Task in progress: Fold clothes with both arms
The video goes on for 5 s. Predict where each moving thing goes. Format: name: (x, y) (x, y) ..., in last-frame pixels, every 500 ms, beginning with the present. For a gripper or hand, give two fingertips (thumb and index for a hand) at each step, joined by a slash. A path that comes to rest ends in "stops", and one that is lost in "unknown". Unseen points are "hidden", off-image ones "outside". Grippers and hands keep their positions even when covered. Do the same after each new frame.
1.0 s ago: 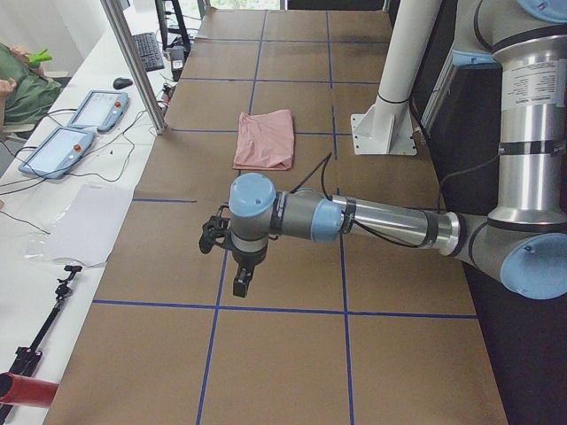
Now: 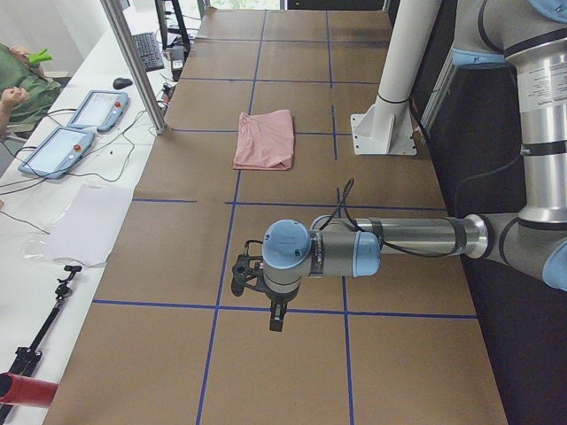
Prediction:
human hand on the left: (20, 89)/(26, 92) (23, 91)/(29, 94) (28, 97)/(33, 100) (34, 103)/(38, 106) (36, 108)/(40, 110) (35, 109)/(39, 112) outside outside outside outside outside
robot's left gripper: (276, 323)/(282, 288) (272, 325)/(281, 292) (265, 321)/(275, 290) (262, 320)/(272, 288) (258, 318)/(269, 287) (262, 324)/(272, 292) stops

